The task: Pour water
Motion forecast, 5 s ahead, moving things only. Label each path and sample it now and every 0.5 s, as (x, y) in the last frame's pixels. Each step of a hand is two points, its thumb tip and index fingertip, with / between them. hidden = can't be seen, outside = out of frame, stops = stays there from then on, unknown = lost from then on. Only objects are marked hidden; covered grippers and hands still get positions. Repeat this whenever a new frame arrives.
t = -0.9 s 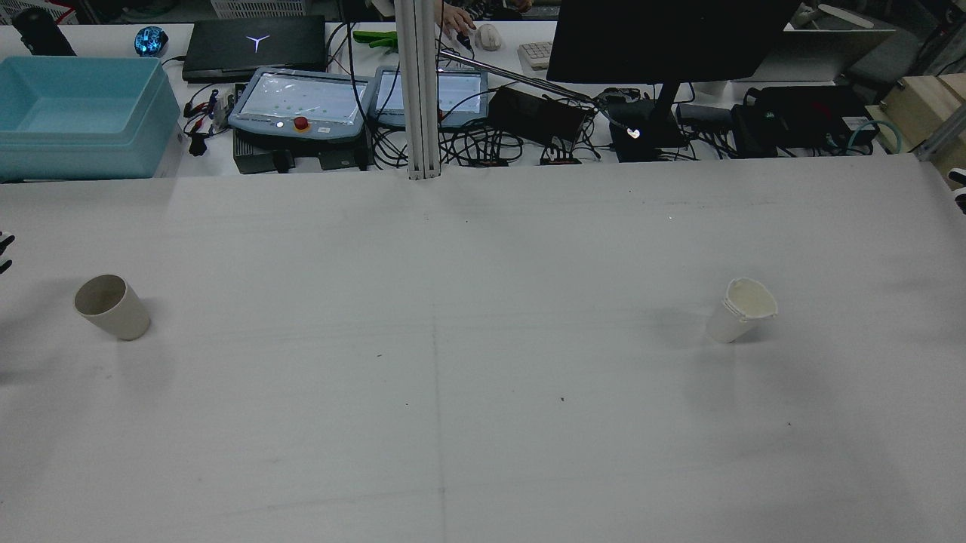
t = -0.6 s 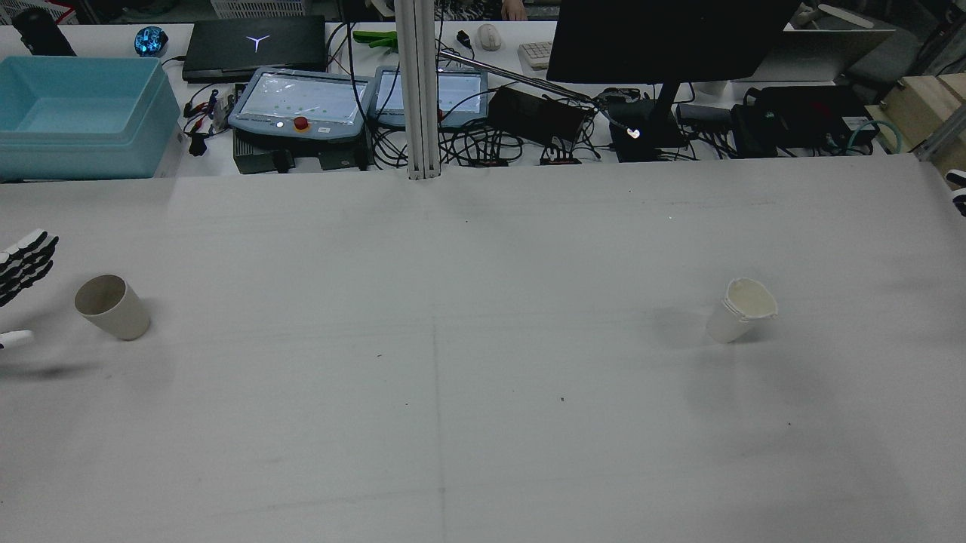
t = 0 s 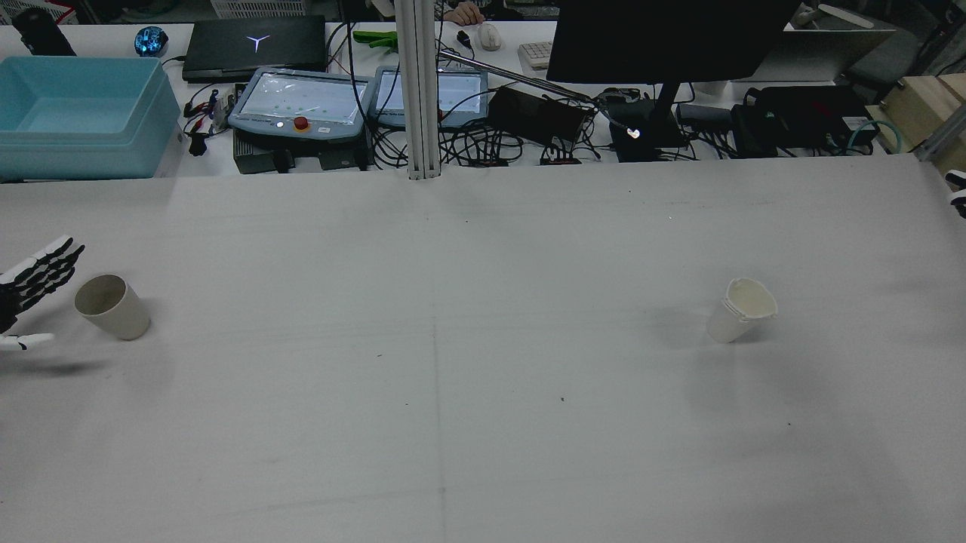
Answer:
beige paper cup: (113, 308) (114, 307) (119, 305) (125, 303) (127, 301) (125, 299) (122, 295) (106, 302) (87, 313) (66, 322) (65, 321)
white paper cup: (741, 309) (741, 309) (741, 309) (741, 309) (741, 309) (741, 309) (741, 309) (741, 309) (741, 309) (741, 309) (747, 288)
left robot hand: (54, 338)/(71, 237) (81, 333)/(96, 237) (106, 331)/(121, 237) (130, 329)/(146, 238) (145, 326)/(159, 246) (146, 321)/(152, 266) (145, 316)/(148, 272) (128, 321)/(131, 278) (106, 334)/(109, 290) (87, 342)/(89, 298) (86, 341)/(88, 297)
right robot hand: outside outside outside outside outside outside (892, 211)/(862, 166) (840, 273)/(820, 194) (784, 316)/(765, 238) (747, 337)/(733, 267) (735, 326)/(724, 263)

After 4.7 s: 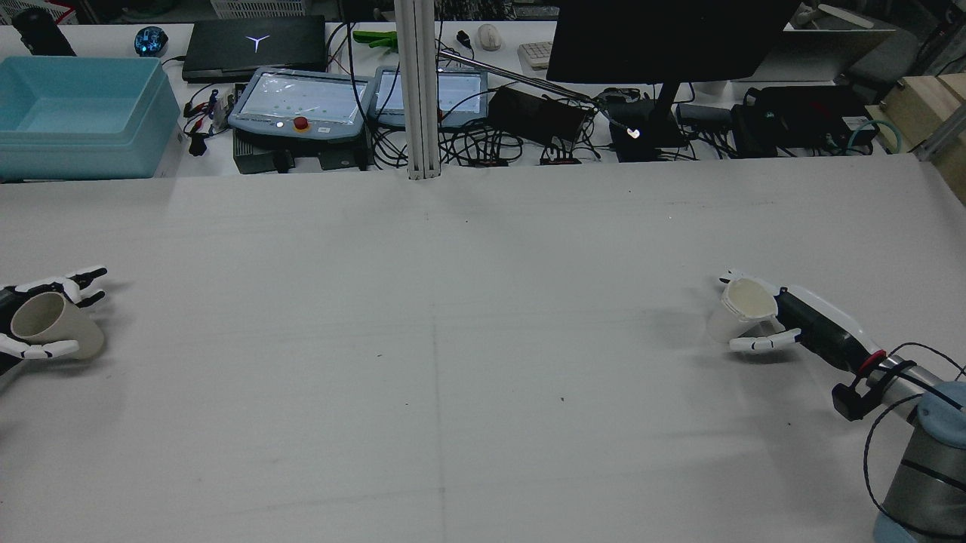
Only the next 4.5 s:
beige paper cup: (57, 326) (71, 317) (84, 309) (135, 300) (228, 312) (269, 323) (275, 321) (276, 318) (227, 309) (142, 296)
white paper cup: (741, 309) (752, 271) (763, 233) (783, 144) hidden (367, 57) (404, 91) (466, 147) (616, 156) (832, 130)
left robot hand: (79, 345)/(80, 302) (92, 337)/(94, 293) (105, 329)/(108, 284) (156, 321)/(159, 276) (247, 334)/(253, 290) (287, 347)/(294, 302) (293, 345)/(300, 300) (293, 342)/(300, 297) (245, 333)/(252, 287) (162, 318)/(168, 273)
right robot hand: (730, 345)/(720, 279) (739, 310)/(727, 249) (747, 275)/(733, 220) (761, 193)/(747, 135) outside (405, 121)/(340, 12) (436, 150)/(377, 49) (489, 199)/(439, 110) (621, 202)/(586, 129) (812, 170)/(797, 116)

